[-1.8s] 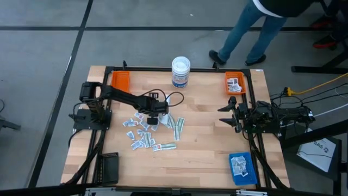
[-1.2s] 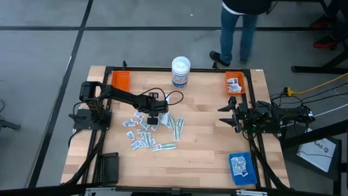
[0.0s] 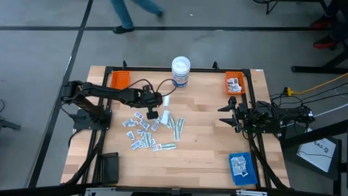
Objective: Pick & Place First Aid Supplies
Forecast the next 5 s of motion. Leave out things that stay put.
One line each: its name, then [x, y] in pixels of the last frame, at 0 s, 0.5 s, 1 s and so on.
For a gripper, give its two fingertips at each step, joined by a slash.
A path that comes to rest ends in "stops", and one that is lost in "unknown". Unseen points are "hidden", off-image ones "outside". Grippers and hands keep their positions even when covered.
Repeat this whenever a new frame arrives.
robot's left gripper: [157, 101]/[157, 101] [138, 88]/[138, 88] [125, 82]/[125, 82] [118, 79]/[118, 79] [115, 77]/[119, 80] [135, 82]/[138, 85] [146, 101]/[147, 105] [141, 117]/[141, 121] [141, 117]/[140, 121] stops

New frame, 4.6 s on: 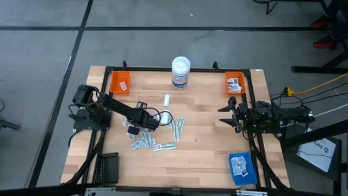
robot's left gripper: [139, 114]/[137, 118] [141, 115]/[139, 119] [140, 117]/[140, 118] [142, 117]/[142, 117] [143, 109]/[143, 109] [137, 91]/[137, 92] [123, 81]/[123, 81] [119, 78]/[119, 78] [118, 77]/[121, 79] [126, 79]/[129, 81] [146, 86]/[148, 89]

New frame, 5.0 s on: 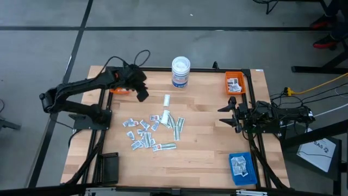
long wrapped bandage: [166, 100] [166, 100] [166, 100] hidden hidden hidden hidden hidden [135, 152] [130, 156] [122, 164]
robot's left gripper: [146, 86]/[148, 89] [161, 98]/[161, 102] [165, 104]/[165, 108] [166, 103]/[166, 107] [166, 103]/[166, 107] [166, 107]/[166, 107] [167, 108]/[167, 108] [162, 120]/[162, 120] [143, 148]/[143, 148] [119, 169]/[119, 169] [107, 168]/[107, 168]

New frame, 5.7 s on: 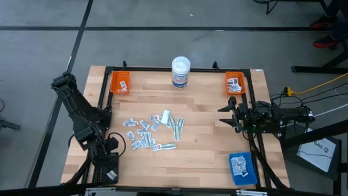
robot's left gripper: [105, 163]/[107, 165] [112, 162]/[113, 165] [129, 157]/[129, 160] [144, 143]/[145, 146] [155, 128]/[155, 132] [159, 118]/[160, 121] [163, 118]/[164, 122] [164, 122]/[164, 126] [166, 121]/[166, 124] stops

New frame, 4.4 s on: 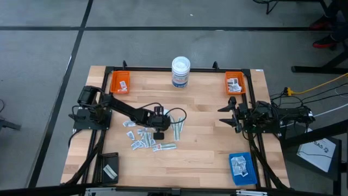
long wrapped bandage: [165, 117] [165, 115] [165, 115] hidden hidden hidden hidden [116, 169] hidden hidden hidden
robot's left gripper: [166, 121]/[166, 124] [166, 120]/[166, 123] [166, 121]/[166, 122] [167, 117]/[167, 118] [164, 116]/[164, 116] [156, 126]/[156, 127] [138, 145]/[138, 145] [118, 162]/[118, 162] [110, 168]/[110, 168] [108, 165]/[108, 166] [107, 164]/[108, 165]

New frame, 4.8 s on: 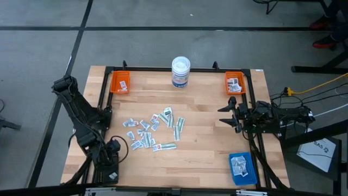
robot's left gripper: [108, 164]/[108, 164] [107, 163]/[109, 166] [113, 159]/[115, 164] [132, 144]/[133, 149] [147, 132]/[148, 137] [151, 144]/[150, 149] [151, 145]/[150, 150] [151, 145]/[151, 150] [149, 144]/[148, 148] stops

